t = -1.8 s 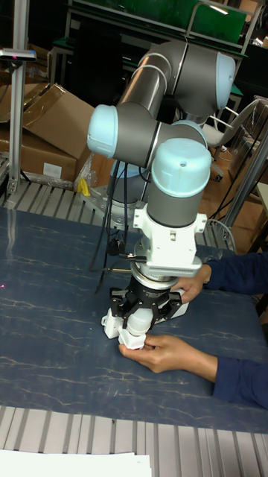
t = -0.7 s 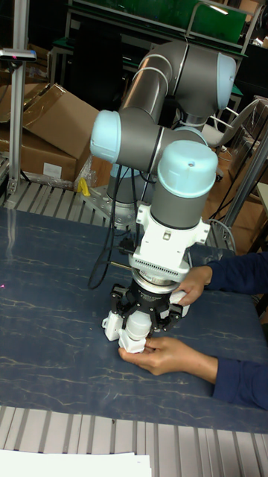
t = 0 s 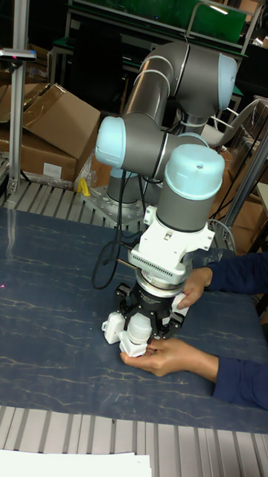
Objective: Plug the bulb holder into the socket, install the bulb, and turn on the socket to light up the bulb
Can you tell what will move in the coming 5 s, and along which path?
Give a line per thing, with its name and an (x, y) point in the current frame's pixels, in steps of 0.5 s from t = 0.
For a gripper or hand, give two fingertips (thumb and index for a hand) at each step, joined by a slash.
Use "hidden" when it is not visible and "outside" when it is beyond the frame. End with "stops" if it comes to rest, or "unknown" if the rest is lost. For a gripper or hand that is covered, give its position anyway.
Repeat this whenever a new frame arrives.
white light bulb: (139, 329) hidden hidden hidden (183, 321) (188, 323) (193, 334) (178, 346) (152, 345) (146, 345) (141, 346)
white bulb holder with red switch: (133, 345) (134, 343) (135, 342) (135, 345) (135, 346) (137, 346) (134, 341) (124, 333) (121, 330) stops
white power strip: (146, 318) (145, 317) (145, 316) (145, 317) (145, 317) (146, 318) (144, 313) (137, 304) (135, 303) stops
black two-finger gripper: (125, 329)/(149, 342) (123, 340)/(157, 353) (121, 348)/(163, 361) (119, 349)/(158, 358) (120, 349)/(154, 355) (130, 347)/(149, 350) (143, 346)/(149, 347) (142, 347)/(147, 347) (130, 343)/(136, 343) (127, 339)/(132, 339) (124, 335)/(129, 334)
hand on the left: (147, 345)/(121, 355) (147, 343)/(121, 353) (147, 341)/(123, 354) (148, 343)/(136, 359) (159, 334)/(151, 347) (175, 332)/(168, 341) (187, 348)/(177, 355) (181, 362)/(163, 366) (158, 357)/(140, 360) (153, 359)/(134, 361) (147, 360)/(127, 362)
hand on the right: (179, 307)/(173, 294) (179, 307)/(173, 294) (180, 306)/(173, 294) (181, 305)/(173, 294) (181, 305)/(173, 294) (182, 304)/(174, 294) (179, 300)/(171, 291) (173, 296)/(164, 285) (172, 295)/(162, 284) stops

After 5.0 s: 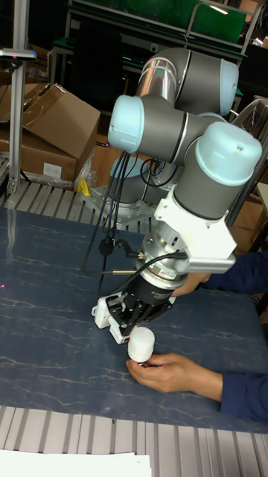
white light bulb: (141, 346) (143, 344) (144, 341) (145, 339) (146, 336) (147, 329) (149, 321) (152, 312) (152, 306) (151, 302) (151, 298)
white bulb holder with red switch: (121, 330) (121, 330) (121, 329) (120, 330) (120, 330) (122, 330) (125, 331) (129, 331) stops
white power strip: (135, 302) (135, 302) (135, 302) (135, 302) (135, 302) (136, 303) (137, 306) (138, 309) (140, 310) (142, 310) (144, 309)
black two-finger gripper: (124, 335)/(129, 334) (130, 336)/(146, 332) (134, 336)/(159, 330) (133, 337)/(159, 331) (132, 338)/(158, 333) (133, 333)/(159, 328) (136, 326)/(159, 319) (139, 318)/(160, 309) (142, 314)/(158, 303) (146, 313)/(154, 299) (149, 313)/(149, 296)
hand on the left: (147, 360)/(127, 362) (147, 359)/(127, 361) (146, 358)/(126, 359) (146, 355)/(124, 357) (145, 353)/(122, 354) (144, 349)/(121, 351) (143, 344)/(121, 348) (142, 339)/(121, 344) (142, 337)/(120, 342) stops
hand on the right: (172, 295)/(161, 284) (172, 294)/(151, 284) (172, 294)/(142, 285) (172, 294)/(142, 285) (172, 294)/(142, 285) (171, 295)/(146, 286) (170, 297)/(153, 286) (169, 298)/(160, 287) (169, 298)/(155, 290) (170, 296)/(143, 294) (170, 294)/(131, 298)

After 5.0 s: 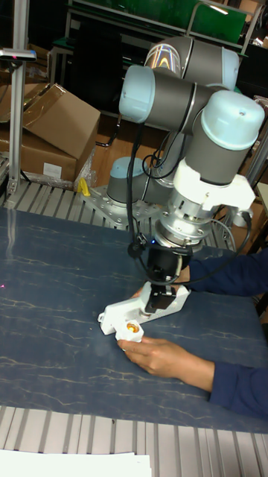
white light bulb: (151, 298) (144, 302) (138, 306) (136, 308) (135, 310) (134, 311) stops
black two-finger gripper: (149, 313)/(149, 296) (146, 316)/(140, 298) (142, 320)/(130, 300) (141, 322)/(127, 301) (140, 324)/(126, 303) (139, 326)/(125, 305) (139, 325)/(124, 304) (139, 326)/(124, 304) stops
hand on the left: (142, 339)/(118, 342) (140, 341)/(116, 345) (139, 342)/(115, 347) (139, 343)/(114, 347) (138, 343)/(113, 348) (138, 343)/(113, 348) (138, 341)/(113, 346) stops
hand on the right: (170, 294)/(131, 298) (168, 296)/(134, 297) (165, 297)/(136, 296) (165, 297)/(137, 296) (164, 298)/(137, 295) (164, 298)/(137, 294) stops

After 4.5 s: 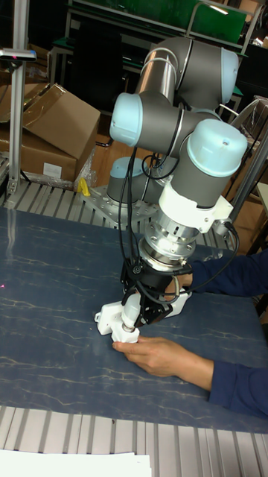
black two-finger gripper: (138, 327)/(123, 304) (138, 327)/(123, 305) (138, 328)/(123, 306) (137, 328)/(124, 306) (137, 328)/(124, 306) (137, 328)/(124, 306) (135, 327)/(126, 305) (133, 327)/(128, 305) (131, 326)/(132, 305) (130, 326)/(134, 304) (128, 324)/(139, 304)
hand on the right: (164, 299)/(137, 294) (164, 300)/(137, 294) (164, 300)/(137, 295) (164, 301)/(137, 295) (164, 301)/(137, 295) (164, 301)/(137, 295) (164, 302)/(140, 294) (164, 302)/(143, 294) (164, 302)/(145, 293) (165, 301)/(147, 293) (165, 301)/(148, 292)

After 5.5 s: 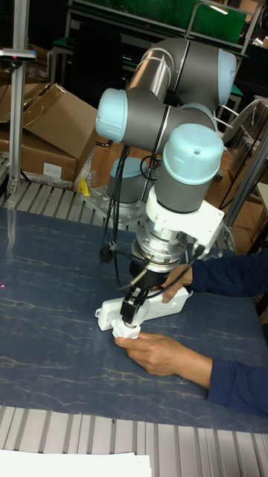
white light bulb: (137, 311) (138, 309) (139, 308) (134, 304) (130, 303) (132, 314) (141, 318) (144, 321) (147, 324) (155, 318) (167, 304)
white bulb holder with red switch: (126, 329) (127, 328) (128, 326) (129, 324) (129, 324) (129, 326) (127, 328) (127, 328) (126, 329) (131, 330) (140, 330)
white power strip: (144, 307) (144, 306) (144, 305) (146, 303) (148, 301) (148, 302) (145, 306) (141, 304) (136, 302) (144, 302) (160, 303)
black two-finger gripper: (127, 322)/(144, 304) (127, 319)/(146, 302) (126, 316)/(148, 300) (122, 313)/(145, 298) (119, 312)/(141, 298) (122, 321)/(140, 306) (131, 324)/(147, 307) (137, 328)/(149, 310) (142, 332)/(151, 314) (147, 324)/(162, 309) (152, 308)/(178, 299)
hand on the left: (139, 335)/(115, 341) (139, 333)/(116, 338) (140, 332)/(117, 336) (141, 330)/(118, 335) (141, 329)/(118, 334) (141, 331)/(117, 335) (140, 333)/(117, 338) (141, 335)/(117, 340) (143, 338)/(117, 342) (147, 338)/(121, 342) (152, 336)/(128, 340)
hand on the right: (165, 301)/(149, 292) (165, 300)/(150, 290) (165, 299)/(151, 289) (166, 297)/(151, 287) (166, 295)/(152, 286) (166, 290)/(156, 284) (180, 280)/(175, 273) (177, 284)/(173, 285) (175, 288)/(172, 296) (179, 288)/(168, 308) (186, 285)/(162, 321)

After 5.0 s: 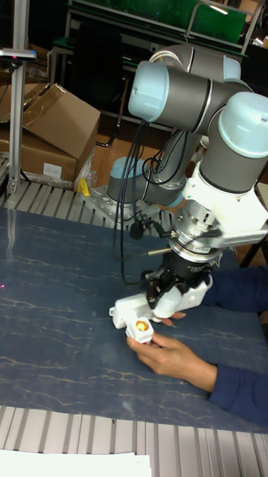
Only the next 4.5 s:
white light bulb: (167, 304) (159, 309) (151, 313) (157, 310) (165, 304) (159, 311) (156, 314) (155, 317) (157, 319) (156, 318)
white bulb holder with red switch: (140, 330) (144, 334) (149, 338) (150, 336) (151, 331) (150, 333) (147, 336) (145, 339) stops
white power strip: (160, 303) (164, 307) (168, 311) (170, 309) (171, 305) (170, 307) (166, 309) (164, 311) stops
black two-finger gripper: (152, 308)/(178, 299) (145, 313)/(170, 302) (138, 318)/(161, 305) (143, 315)/(166, 303) (151, 310)/(175, 298) (148, 320)/(167, 304) (146, 324)/(163, 306) (146, 327)/(161, 309) (149, 331)/(162, 311) (148, 330)/(159, 310)
hand on the left: (152, 336)/(128, 340) (157, 339)/(132, 344) (161, 342)/(136, 348) (162, 340)/(138, 345) (162, 336)/(138, 340) (162, 338)/(137, 342) (159, 340)/(134, 346) (158, 343)/(132, 348) stops
hand on the right: (186, 285)/(162, 321) (181, 289)/(165, 324) (175, 294)/(169, 327) (180, 291)/(170, 325) (186, 285)/(170, 321) (178, 289)/(169, 322) (173, 292)/(166, 325) (171, 294)/(164, 328) (173, 297)/(165, 330) (171, 292)/(163, 328)

